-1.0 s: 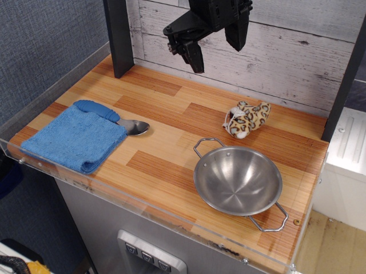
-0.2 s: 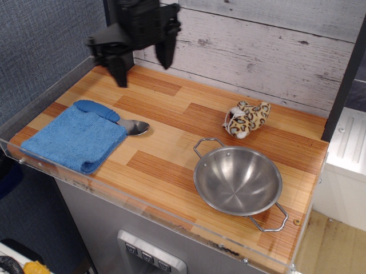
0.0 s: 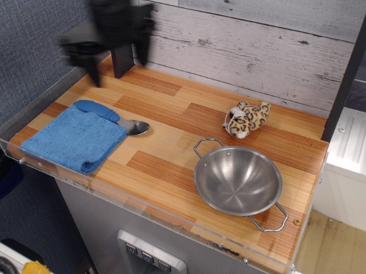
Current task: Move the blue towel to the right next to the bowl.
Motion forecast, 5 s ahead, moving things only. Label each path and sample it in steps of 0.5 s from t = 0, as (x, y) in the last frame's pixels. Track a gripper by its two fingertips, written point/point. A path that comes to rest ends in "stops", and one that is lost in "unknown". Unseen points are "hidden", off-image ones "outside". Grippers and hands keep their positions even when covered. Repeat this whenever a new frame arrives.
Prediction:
blue towel: (76, 139) (76, 139) (76, 139) (76, 140) (76, 140) (83, 143) (94, 146) (130, 155) (165, 165) (174, 169) (169, 160)
blue-handled spoon: (112, 117) (112, 117) (112, 117) (112, 117) (112, 117) (113, 116) (115, 115) (117, 111) (118, 108) stops
black robot gripper: (98, 87)/(143, 66) (47, 102)/(92, 83) (30, 141)/(73, 121) (41, 147)/(81, 128) (53, 154)/(90, 136) (62, 156)/(97, 138) (73, 159)/(108, 141) (108, 165)/(144, 149) (144, 172)/(182, 158) (153, 176)/(191, 162) (149, 155)/(186, 138)

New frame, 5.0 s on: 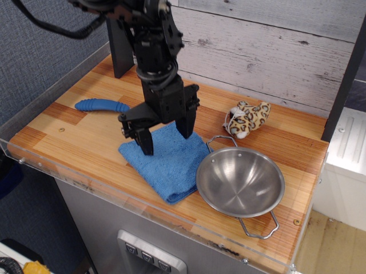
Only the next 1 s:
black robot gripper: (149, 155)/(186, 138) (148, 133)/(186, 115) (146, 118)/(186, 100)

